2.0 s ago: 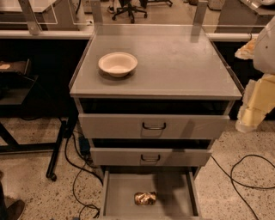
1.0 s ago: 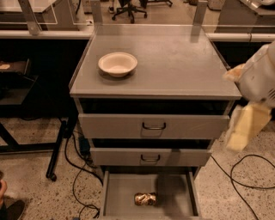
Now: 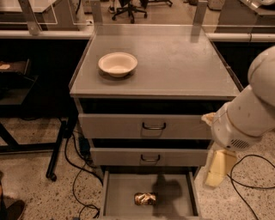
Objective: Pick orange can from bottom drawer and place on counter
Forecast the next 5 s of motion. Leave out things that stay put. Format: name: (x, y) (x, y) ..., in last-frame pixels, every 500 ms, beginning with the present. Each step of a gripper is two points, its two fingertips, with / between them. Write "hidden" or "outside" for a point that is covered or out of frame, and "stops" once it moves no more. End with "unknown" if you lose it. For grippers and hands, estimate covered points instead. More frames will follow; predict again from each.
robot gripper: (208, 186)/(202, 118) (201, 194)/(195, 129) (193, 203)/(187, 141) (187, 210)/(182, 150) (187, 215)/(180, 155) (184, 218)/(177, 162) (176, 218)/(170, 171) (176, 218)/(170, 172) (173, 217)/(169, 171) (170, 217)/(167, 173) (168, 217)/(165, 175)

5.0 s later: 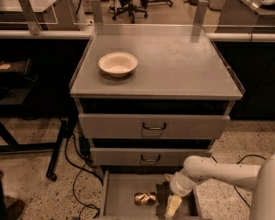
robot gripper: (168, 217)/(165, 175) (169, 218)/(165, 176) (165, 215)/(163, 176) (161, 213)/(160, 176) (159, 215)/(159, 178) (157, 214)/(157, 178) (154, 216)/(156, 180) (152, 214)/(155, 180) (151, 214)/(155, 180) (148, 212)/(152, 180) (147, 214)/(151, 182)

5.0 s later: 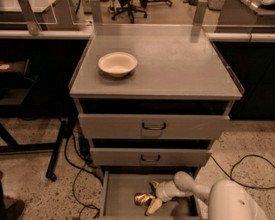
orange can: (145, 199) (145, 199) (145, 198) (146, 197) (146, 196) (154, 191) (158, 189) (166, 193) (168, 192) (171, 189) (175, 181)
robot gripper: (147, 214)/(151, 182) (147, 213)/(151, 185) (146, 210)/(150, 187) (146, 207)/(150, 188) (146, 203)/(149, 189) (153, 199)/(157, 184) (157, 198)/(161, 183) (165, 202)/(170, 186) (167, 202)/(173, 186) (170, 199)/(176, 183) (174, 191)/(180, 175)

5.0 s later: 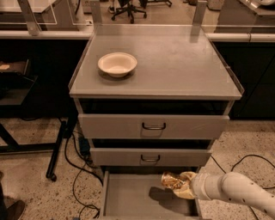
orange can: (175, 181) (175, 180) (177, 175) (183, 167) (185, 162) (191, 143) (193, 137) (197, 112) (200, 99) (200, 85) (197, 65)
robot gripper: (174, 191)/(180, 175) (174, 190)/(180, 174) (176, 186)/(183, 169) (181, 179)/(189, 161) (183, 174)/(192, 155) (188, 156)/(198, 136) (190, 150)/(200, 130) (193, 125)/(205, 105) (196, 112)/(208, 92) (196, 98)/(208, 78) (194, 78)/(206, 57)

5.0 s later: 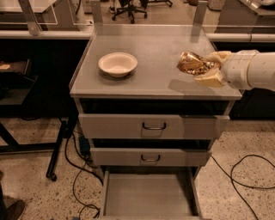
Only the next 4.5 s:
orange can: (197, 65) (189, 57) (180, 50) (176, 56) (175, 60) (175, 63) (174, 67) stops
robot gripper: (194, 78)/(206, 57) (187, 70)/(198, 49) (180, 62)/(189, 42) (176, 66)/(186, 46) (175, 70)/(184, 50) (175, 73)/(183, 54) (175, 77)/(182, 58) stops

